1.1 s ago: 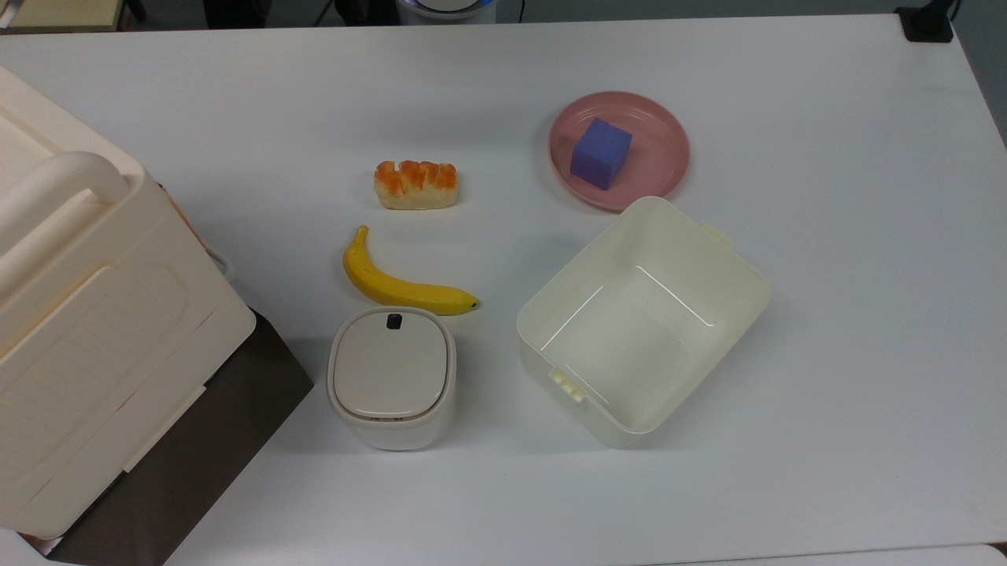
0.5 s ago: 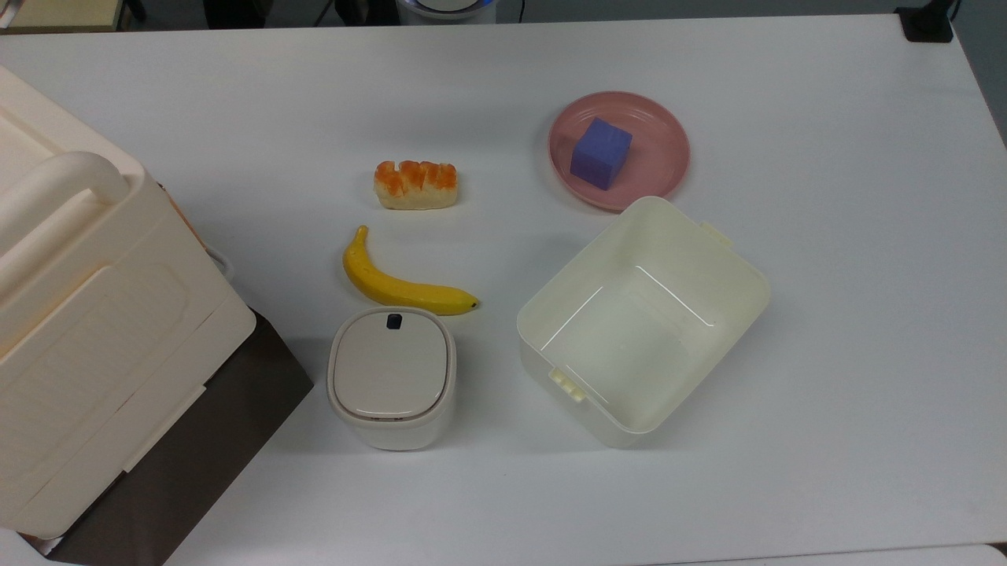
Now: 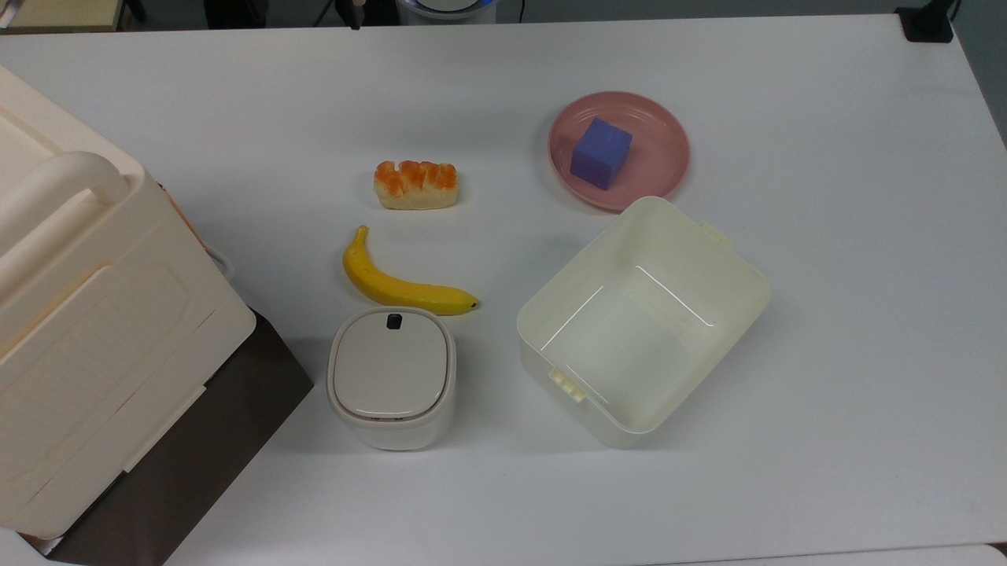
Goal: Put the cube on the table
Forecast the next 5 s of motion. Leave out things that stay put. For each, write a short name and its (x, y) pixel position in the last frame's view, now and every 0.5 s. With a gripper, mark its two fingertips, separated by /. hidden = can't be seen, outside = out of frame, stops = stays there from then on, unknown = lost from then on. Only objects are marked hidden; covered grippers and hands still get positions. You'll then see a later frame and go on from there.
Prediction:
gripper: (266, 15)/(352, 27) (269, 12)/(349, 34) (263, 21)/(351, 26) (270, 16)/(357, 19) (319, 34)/(404, 32) (442, 71)/(521, 66) (541, 106)/(613, 110) (558, 131)/(620, 142) (566, 132)/(625, 143) (571, 123)/(633, 135) (594, 119)/(652, 133)

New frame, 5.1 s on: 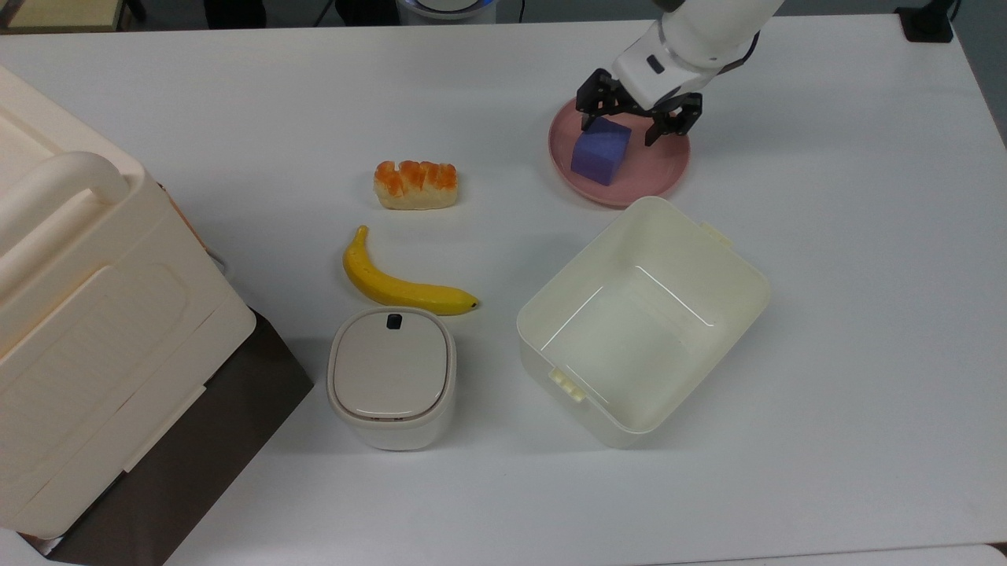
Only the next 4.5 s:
purple cube: (601, 149) (598, 149) (585, 144) (581, 149) (523, 189) (441, 240) (431, 247) stops
gripper: (592, 120)/(651, 135) (568, 128)/(626, 147) (556, 123)/(609, 148) (565, 135)/(598, 152) (496, 157)/(530, 180) (448, 149)/(503, 194) (389, 129)/(449, 177) (257, 18)/(336, 51) outside outside

